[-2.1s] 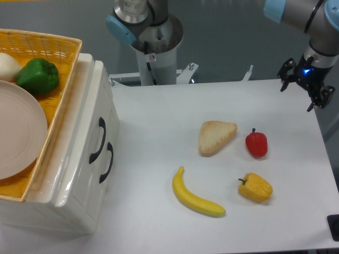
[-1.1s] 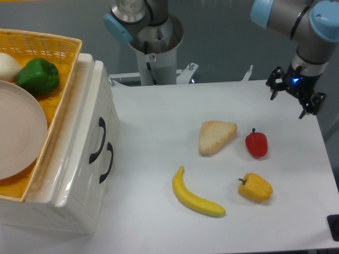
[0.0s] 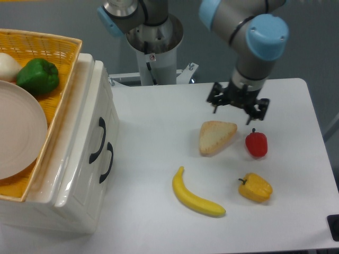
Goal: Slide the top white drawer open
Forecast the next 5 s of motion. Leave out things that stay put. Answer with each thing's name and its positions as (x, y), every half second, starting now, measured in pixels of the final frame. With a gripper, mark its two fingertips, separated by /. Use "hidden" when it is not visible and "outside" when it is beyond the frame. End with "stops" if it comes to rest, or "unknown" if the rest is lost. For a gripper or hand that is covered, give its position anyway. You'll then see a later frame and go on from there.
gripper: (249, 120)/(218, 110) (207, 129)/(175, 121) (176, 135)/(144, 127) (148, 141)/(116, 133) (133, 143)/(101, 135) (131, 144)/(99, 137) (129, 146)/(98, 139) (130, 147)/(99, 141) (132, 148)/(101, 141) (134, 148)/(102, 141) (135, 148)/(104, 140)

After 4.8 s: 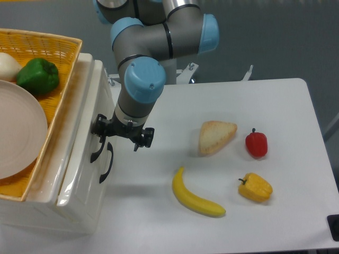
white drawer with black handle: (52, 137) (54, 137) (59, 137) (67, 137) (75, 137) (83, 138) (91, 138) (98, 138) (103, 138) (108, 139) (112, 139)
gripper: (134, 148)/(103, 140) (135, 148)/(105, 139) (141, 148)/(111, 140) (149, 148)/(118, 141) (157, 148)/(126, 141) (164, 149)/(133, 142) (173, 149)/(142, 143) (179, 149)/(148, 143) (186, 148)/(155, 142) (191, 149)/(160, 143) (195, 149)/(164, 143)

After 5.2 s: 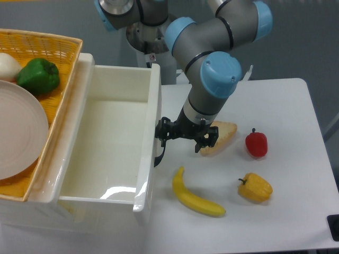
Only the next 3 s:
gripper: (195, 149)/(164, 144) (192, 152)/(161, 146) (192, 153)/(162, 148) (219, 155)/(186, 149) (248, 143)/(216, 134) (261, 145)/(236, 127) (282, 138)/(259, 118)

